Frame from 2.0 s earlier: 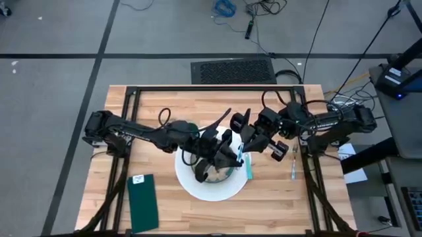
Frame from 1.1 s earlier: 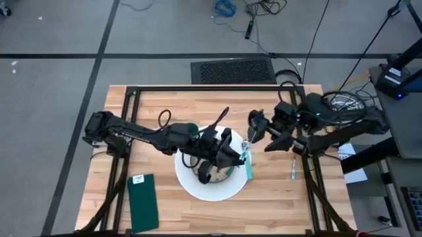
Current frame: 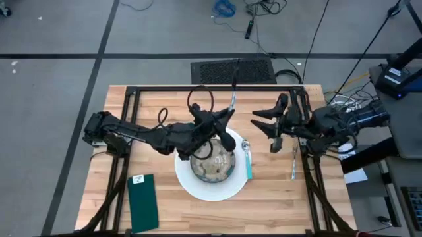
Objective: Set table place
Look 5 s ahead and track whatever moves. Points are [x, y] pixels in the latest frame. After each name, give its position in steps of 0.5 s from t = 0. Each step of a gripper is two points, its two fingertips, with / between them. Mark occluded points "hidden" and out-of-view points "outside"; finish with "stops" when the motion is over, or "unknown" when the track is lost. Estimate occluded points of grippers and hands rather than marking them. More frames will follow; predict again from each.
knife with light blue handle: [234, 88] [235, 94] [236, 99] [236, 105] [235, 107] [235, 104] [239, 101] [256, 98] [254, 117] [245, 138] [244, 154]
left gripper: [234, 111]/[229, 109] [229, 113]/[225, 111] [228, 117]/[224, 114] [227, 120]/[223, 117] [226, 120]/[223, 118] [228, 123]/[223, 119] [231, 126]/[222, 119] [225, 131]/[214, 122] [220, 137]/[209, 127] [218, 147]/[213, 136] [213, 154]/[209, 143]
right gripper: [251, 120]/[252, 112] [237, 112]/[240, 104] [234, 113]/[236, 105] [230, 115]/[232, 107] [228, 115]/[231, 108] [228, 114]/[231, 109] [232, 112]/[234, 108] [253, 102]/[254, 99] [253, 124]/[254, 121] [244, 146]/[246, 144] [242, 159]/[245, 158]

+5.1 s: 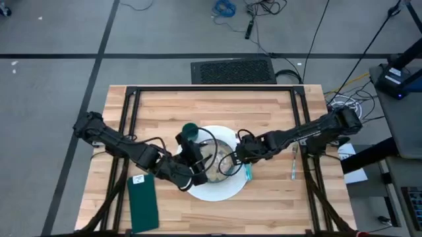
left gripper: [212, 155]/[208, 144] [212, 156]/[208, 145] [212, 156]/[207, 145] [211, 156]/[207, 145] [211, 156]/[207, 145] [213, 154]/[208, 143] [216, 151]/[212, 140] [218, 150]/[214, 139] [200, 156]/[196, 145] [166, 172]/[158, 164] [152, 184]/[138, 181]
right gripper: [241, 162]/[245, 161] [240, 164]/[244, 163] [238, 165]/[242, 164] [237, 165]/[242, 164] [236, 164]/[243, 162] [247, 162]/[256, 159] [268, 159]/[276, 155] [269, 161]/[278, 157] [261, 164]/[270, 160] [255, 167]/[265, 164] [258, 171]/[268, 168]

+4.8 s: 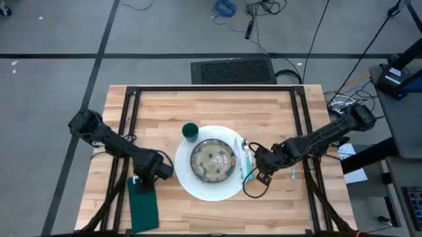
dark green napkin: [143, 203] [143, 203] [148, 205] [154, 206] [159, 208] [168, 193] [177, 178] [179, 172] stops
left gripper: [153, 184]/[138, 180] [150, 186]/[137, 183] [155, 187]/[145, 185] [160, 188]/[153, 187] [165, 190]/[162, 188] [171, 175]/[168, 174] [178, 160]/[175, 159] [180, 157]/[175, 156] [184, 158]/[173, 157] [182, 172]/[171, 165] [179, 182]/[169, 171]

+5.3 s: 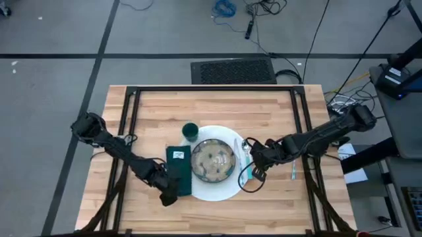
fork with light blue handle: [294, 162] [294, 162] [294, 162] [294, 162] [294, 162] [294, 162] [294, 162] hidden hidden hidden [285, 161]
left gripper: [177, 180]/[167, 170] [174, 181]/[165, 172] [179, 178]/[169, 168] [187, 170]/[176, 161] [192, 163]/[178, 156] [189, 161]/[175, 155] [187, 158]/[171, 155] [186, 158]/[170, 154] [186, 157]/[171, 153] [188, 155]/[172, 152] [189, 153]/[174, 150]
right gripper: [254, 167]/[263, 165] [254, 167]/[263, 165] [253, 166]/[262, 163] [257, 166]/[267, 163] [265, 166]/[275, 163] [275, 167]/[285, 164] [285, 168]/[295, 165] [289, 169]/[296, 167] [288, 169]/[293, 168] [286, 168]/[290, 167] [283, 166]/[287, 165]

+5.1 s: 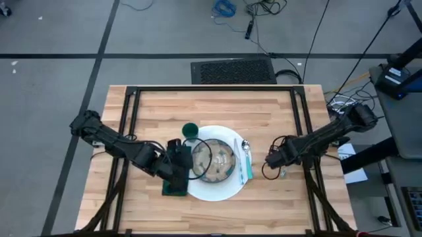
fork with light blue handle: [285, 161] [281, 160] [278, 160] [265, 157] [244, 164] [214, 166] [200, 158] [200, 152] [214, 145] [226, 140] [226, 138]
left gripper: [189, 153]/[174, 149] [189, 153]/[173, 150] [189, 153]/[173, 150] [191, 153]/[175, 150] [177, 160]/[163, 153] [165, 166]/[151, 157] [173, 166]/[159, 157] [187, 172]/[175, 162] [203, 181]/[196, 169] [217, 172]/[213, 162] [224, 163]/[222, 154]
right gripper: [283, 166]/[286, 165] [280, 166]/[283, 165] [277, 166]/[280, 165] [265, 163]/[268, 163] [243, 169]/[246, 168] [214, 171]/[218, 169] [200, 162]/[203, 161] [200, 156]/[204, 154] [213, 147]/[216, 145] [224, 142]/[227, 140] [223, 140]/[226, 137]

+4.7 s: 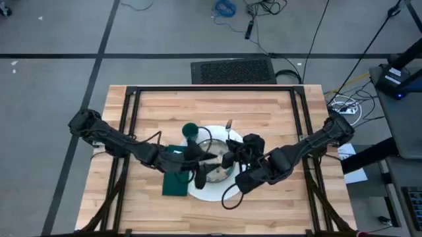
fork with light blue handle: [229, 140] [225, 138] [224, 138] [224, 138] [223, 138] [215, 143] [205, 149] [186, 157] [175, 163] stops
left gripper: [221, 165]/[218, 156] [224, 160]/[222, 151] [225, 156]/[222, 148] [225, 155]/[222, 149] [224, 154]/[222, 150] [215, 159]/[213, 156] [204, 167]/[202, 163] [185, 173]/[183, 170] [174, 178]/[171, 174] [176, 181]/[173, 176] [178, 182]/[173, 176]
right gripper: [226, 142]/[229, 140] [222, 139]/[225, 137] [222, 139]/[224, 136] [221, 139]/[225, 136] [220, 141]/[225, 137] [227, 147]/[233, 143] [235, 155]/[242, 150] [237, 152]/[243, 146] stops

